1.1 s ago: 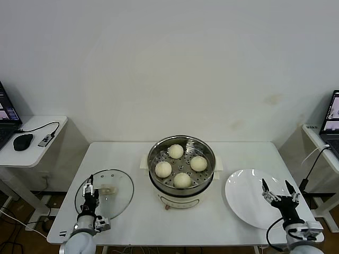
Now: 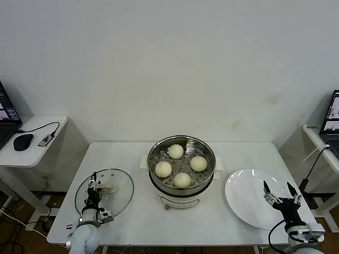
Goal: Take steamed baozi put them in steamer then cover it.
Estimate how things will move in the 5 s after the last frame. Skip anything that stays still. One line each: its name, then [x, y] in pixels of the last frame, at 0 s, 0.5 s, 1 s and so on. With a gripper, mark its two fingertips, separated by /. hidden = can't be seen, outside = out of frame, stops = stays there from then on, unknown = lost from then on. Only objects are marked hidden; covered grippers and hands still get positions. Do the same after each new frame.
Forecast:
glass lid with cream handle: [104, 194] [103, 194] [99, 192] [90, 179] [113, 167] [141, 156] [167, 152] [181, 156] [185, 160] [182, 161] [182, 162]
robot's left gripper: [95, 171]/[100, 181] [98, 177]/[99, 180] [92, 176]/[93, 177] [80, 162]/[81, 163] [100, 148]/[101, 149] [129, 135]/[130, 137] [160, 129]/[161, 131] [177, 135]/[177, 136] [181, 138]/[181, 139] [179, 140]/[179, 141] [178, 141]/[178, 142]
robot's right gripper: [287, 183]/[265, 181] [288, 184]/[266, 182] [287, 181]/[265, 179] [289, 180]/[267, 177] [292, 182]/[269, 179] [293, 185]/[270, 181] [296, 187]/[273, 183] [296, 188]/[273, 184] [295, 188]/[273, 184] stops

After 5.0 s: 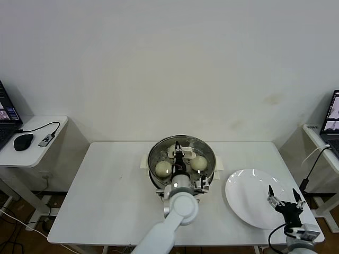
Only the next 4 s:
robot's left gripper: [178, 141]/[178, 142] [178, 142]/[179, 143] [182, 138]/[184, 148] [180, 138]/[184, 154] [163, 139]/[170, 155] [127, 139]/[145, 152] [103, 177]/[125, 182] [99, 198]/[122, 201] [98, 201]/[121, 203]
robot's right gripper: [293, 189]/[270, 185] [293, 189]/[270, 185] [293, 189]/[270, 185] [293, 189]/[270, 185] [291, 189]/[269, 186] [276, 191]/[254, 190] [257, 196]/[237, 197] [249, 201]/[229, 203] [249, 203]/[228, 204]

